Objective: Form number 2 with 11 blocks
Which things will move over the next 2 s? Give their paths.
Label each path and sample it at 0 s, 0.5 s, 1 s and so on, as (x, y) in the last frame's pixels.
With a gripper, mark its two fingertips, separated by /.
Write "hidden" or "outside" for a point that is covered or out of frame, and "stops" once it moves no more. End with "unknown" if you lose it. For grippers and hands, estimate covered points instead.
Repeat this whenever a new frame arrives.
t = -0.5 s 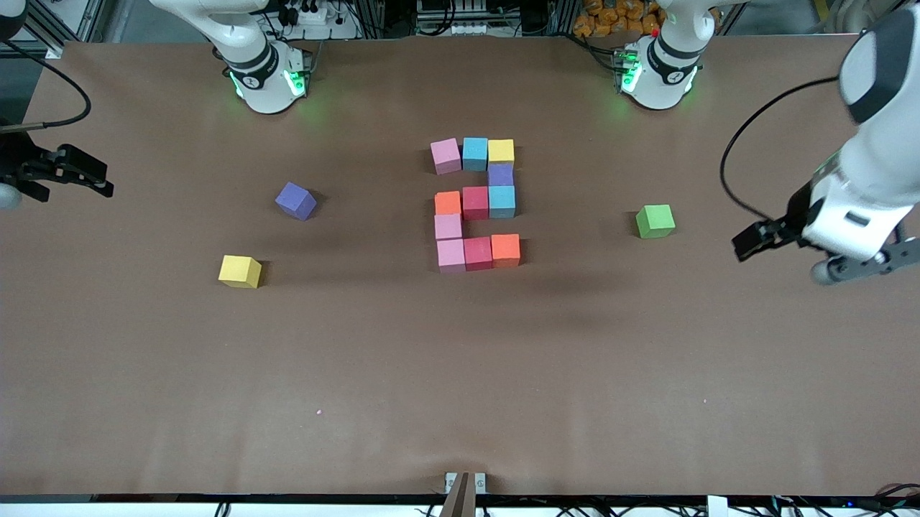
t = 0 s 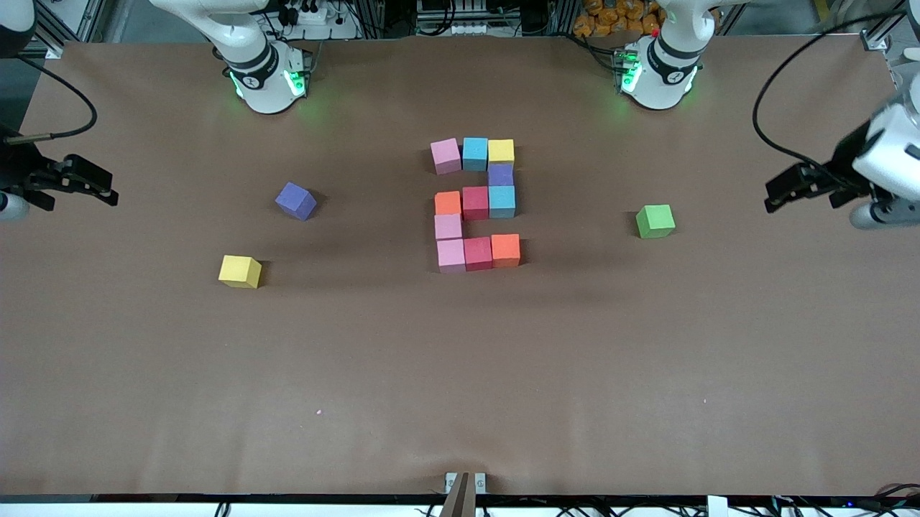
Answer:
robot's left gripper: (769, 210)/(828, 205) (751, 182)/(813, 180) (760, 181)/(822, 181) stops

